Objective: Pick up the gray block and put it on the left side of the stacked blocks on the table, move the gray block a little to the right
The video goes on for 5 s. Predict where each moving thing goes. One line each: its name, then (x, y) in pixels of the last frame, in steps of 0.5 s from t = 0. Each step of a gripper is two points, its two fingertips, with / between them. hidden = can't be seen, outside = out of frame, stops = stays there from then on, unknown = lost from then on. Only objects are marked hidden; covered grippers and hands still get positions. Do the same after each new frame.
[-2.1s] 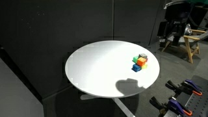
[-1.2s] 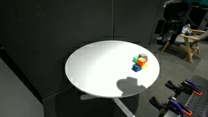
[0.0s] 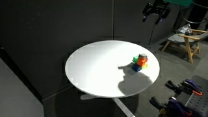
gripper: (156, 25)/(144, 23) (156, 28)/(145, 26) (155, 31)/(144, 28) (154, 34)/(143, 32) (154, 35)/(143, 33) (154, 35)/(143, 33) (154, 38)/(143, 36) (155, 42)/(145, 42) (154, 47)/(144, 47) (153, 50)/(143, 51) (152, 51)/(142, 51)

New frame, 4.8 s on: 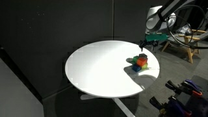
gripper: (152, 51)/(142, 51) (150, 51)/(141, 52) (149, 52)/(139, 53) (149, 53)/(139, 54) (149, 53)/(139, 54) (149, 54)/(139, 55) (149, 54)/(139, 55) (149, 54)/(140, 55) (149, 54)/(140, 56) (147, 56)/(141, 56) (147, 55)/(142, 55)

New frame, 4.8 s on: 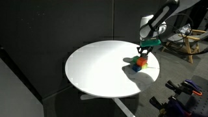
gray block: (144, 57) (145, 54) (147, 52) (147, 51) (148, 52) (147, 53) (146, 55) (143, 56) (142, 56) stops
gripper: (147, 55)/(142, 56) (148, 53)/(143, 54) (150, 50)/(145, 51) (151, 49)/(146, 50) (151, 49)/(146, 51) (150, 51)/(146, 53) (149, 52)/(144, 54) (146, 53)/(141, 55) stops

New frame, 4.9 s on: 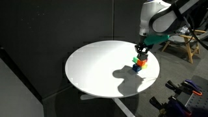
gray block: (142, 57) (140, 58) (138, 59) (136, 61) (134, 62) (132, 63) (131, 64) (131, 65) (132, 66) stops
gripper: (146, 54)/(140, 56) (145, 55)/(140, 57) (142, 56)/(137, 58) (139, 58)/(134, 60) (136, 58)/(131, 60) (135, 60)/(130, 62) (134, 61)/(130, 63) (134, 61)/(129, 64) (134, 62)/(130, 64) stops

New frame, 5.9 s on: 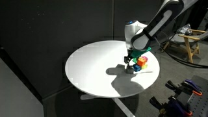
gripper: (137, 61)/(129, 65) (137, 58)/(129, 62) (136, 56)/(127, 60) (132, 56)/(123, 60) (128, 59)/(119, 63) (127, 59)/(118, 63) (127, 60)/(118, 63) (126, 62)/(117, 65) (125, 64)/(116, 67) (125, 65)/(116, 68) (124, 66)/(116, 69)

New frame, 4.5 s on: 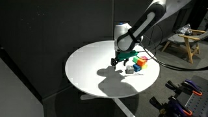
gripper: (124, 65)/(116, 68) (124, 66)/(116, 69) (125, 66)/(116, 69) (125, 67)/(117, 70) (125, 68)/(117, 71) (125, 68)/(117, 71) (126, 67)/(118, 70) (127, 66)/(118, 69) (127, 66)/(119, 69) (127, 65)/(118, 68) (128, 62)/(119, 65)

